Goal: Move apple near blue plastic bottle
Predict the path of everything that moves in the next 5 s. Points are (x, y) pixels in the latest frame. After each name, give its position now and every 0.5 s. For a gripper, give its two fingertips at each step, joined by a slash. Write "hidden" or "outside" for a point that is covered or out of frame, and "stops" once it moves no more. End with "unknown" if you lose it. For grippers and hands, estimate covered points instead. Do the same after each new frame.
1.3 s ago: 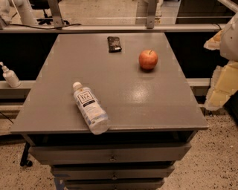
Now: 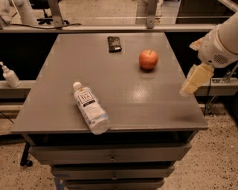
red apple: (148, 60) (148, 60) (148, 60) (148, 60) (148, 60) (146, 59) (146, 58) (144, 63) (135, 80) (124, 96) (117, 105)
robot gripper with yellow fingers: (183, 93)/(191, 46) (172, 83)/(185, 42) (159, 73)/(177, 40) (149, 72)/(165, 46) (139, 73)/(150, 51) (139, 69)/(146, 53) (139, 68)/(145, 54) (138, 74)/(143, 58) (130, 92)/(133, 71) (121, 111)/(121, 85) (115, 122)/(113, 94)

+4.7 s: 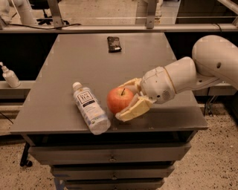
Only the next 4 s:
red apple: (120, 101) (115, 108) (112, 109) (113, 107) (113, 105) (114, 105) stops
robot gripper with yellow fingers: (118, 117)/(117, 89) (114, 124)/(111, 96) (111, 125)/(107, 97) (112, 122)/(107, 95) (112, 120)/(107, 93) (116, 124)/(109, 89) (120, 129)/(111, 84) (126, 129)/(114, 80) (133, 122)/(121, 75)

